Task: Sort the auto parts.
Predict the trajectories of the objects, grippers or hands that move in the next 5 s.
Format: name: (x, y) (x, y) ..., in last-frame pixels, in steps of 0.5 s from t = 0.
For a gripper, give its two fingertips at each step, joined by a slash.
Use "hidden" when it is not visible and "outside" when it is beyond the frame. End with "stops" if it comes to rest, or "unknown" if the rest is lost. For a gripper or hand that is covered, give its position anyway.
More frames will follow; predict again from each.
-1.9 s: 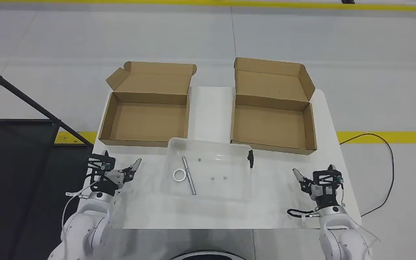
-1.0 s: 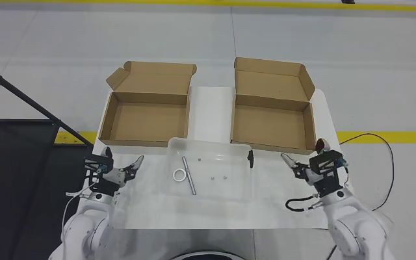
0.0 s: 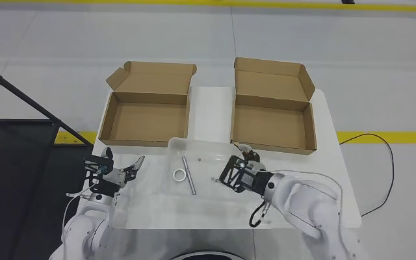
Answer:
small silver nut: hidden hidden hidden hidden hidden (276, 113) hidden hidden hidden hidden (271, 129)
robot's right gripper: (216, 182)/(238, 141) (216, 186)/(227, 155) (222, 182)/(226, 169) (222, 173)/(222, 172) (239, 130)/(239, 129) (275, 112)/(275, 111) (274, 111)/(275, 110) (269, 125)/(269, 125) (264, 133)/(276, 121) (240, 139)/(265, 103) (206, 180)/(213, 150)

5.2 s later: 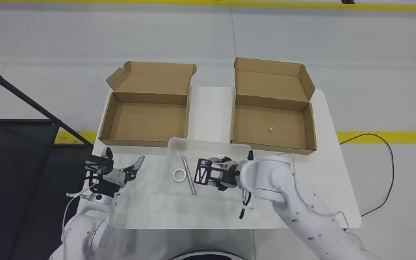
small silver nut: hidden hidden hidden (239, 123) (263, 110) hidden hidden hidden hidden (257, 131) (257, 131)
robot's left gripper: (105, 148)/(146, 158) (105, 148)/(146, 158) (105, 148)/(146, 158) (105, 149)/(146, 158) (105, 148)/(146, 158) (105, 149)/(146, 158) (105, 148)/(146, 158) (105, 148)/(146, 158) (100, 144)/(141, 157) (95, 147)/(136, 159) (95, 147)/(136, 159)
robot's right gripper: (207, 186)/(213, 157) (208, 185)/(212, 170) (210, 166)/(210, 165) (248, 111)/(248, 111) (259, 120)/(259, 120) (256, 128)/(257, 128) (251, 132)/(265, 117) (239, 138)/(269, 102) (230, 146)/(258, 106) (184, 167)/(208, 128) (182, 167)/(207, 130)

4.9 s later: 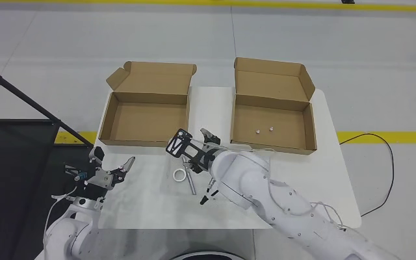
silver metal rod: (189, 175) (189, 175) (189, 175) (190, 175) (191, 175) (194, 175) (193, 164) (188, 143) (182, 135) (174, 121) (174, 115)
robot's left gripper: (95, 147)/(136, 159) (95, 147)/(136, 159) (95, 147)/(136, 159) (95, 147)/(136, 159) (95, 147)/(136, 159) (95, 147)/(136, 159) (95, 147)/(136, 159) (95, 147)/(136, 159) (95, 147)/(136, 159) (88, 150)/(130, 160) (87, 153)/(130, 161)
robot's right gripper: (183, 166)/(208, 129) (181, 175)/(209, 145) (184, 174)/(205, 158) (182, 169)/(198, 159) (185, 168)/(194, 162) (187, 171)/(193, 167) (190, 160)/(191, 159) (181, 135)/(182, 135) (180, 136)/(181, 136) (171, 105)/(171, 105) (170, 102)/(170, 102)

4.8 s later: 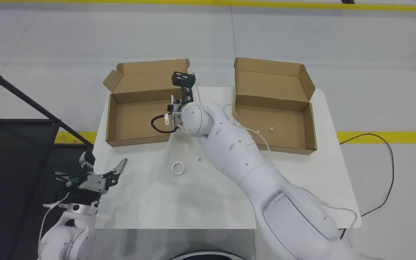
silver metal rod: (174, 115) (174, 115) (171, 115) (168, 115) (164, 115) (158, 116) (155, 116) stops
white ring: (178, 168) (178, 168) (178, 168) (178, 169) (179, 170) (178, 174) (178, 177) stops
robot's left gripper: (85, 152)/(128, 161) (91, 152)/(133, 161) (88, 154)/(131, 162) (89, 155)/(131, 163) (89, 155)/(131, 164) (90, 155)/(133, 163) (91, 155)/(133, 163) (94, 153)/(136, 162) (96, 149)/(137, 159) (90, 148)/(132, 156) (94, 147)/(136, 157)
robot's right gripper: (172, 105)/(173, 105) (171, 100)/(172, 100) (177, 109)/(177, 109) (165, 110)/(188, 114) (151, 120)/(185, 122) (142, 128)/(176, 128) (136, 137)/(169, 132) (130, 120)/(163, 106) (132, 123)/(166, 102) (157, 170)/(184, 135) (167, 181)/(186, 158)

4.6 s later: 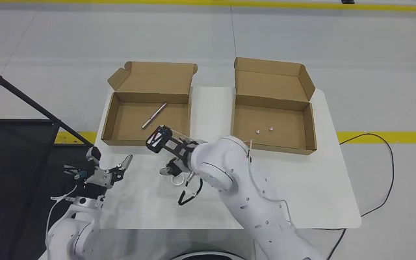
white ring: (177, 179) (177, 179) (177, 179) (177, 175) (177, 161) (169, 138) (165, 125) (171, 126) (174, 126) stops
robot's left gripper: (91, 148)/(133, 157) (94, 147)/(136, 157) (96, 148)/(138, 158) (94, 149)/(136, 158) (94, 148)/(136, 158) (87, 151)/(130, 159) (76, 155)/(121, 160) (80, 155)/(124, 161) stops
robot's right gripper: (159, 174)/(186, 139) (169, 181)/(187, 160) (176, 179)/(188, 166) (179, 176)/(182, 173) (180, 155)/(180, 155) (163, 119)/(163, 119) (169, 124)/(170, 123) (157, 116)/(173, 109) (141, 114)/(172, 92) (142, 114)/(173, 93) (139, 108)/(172, 83)

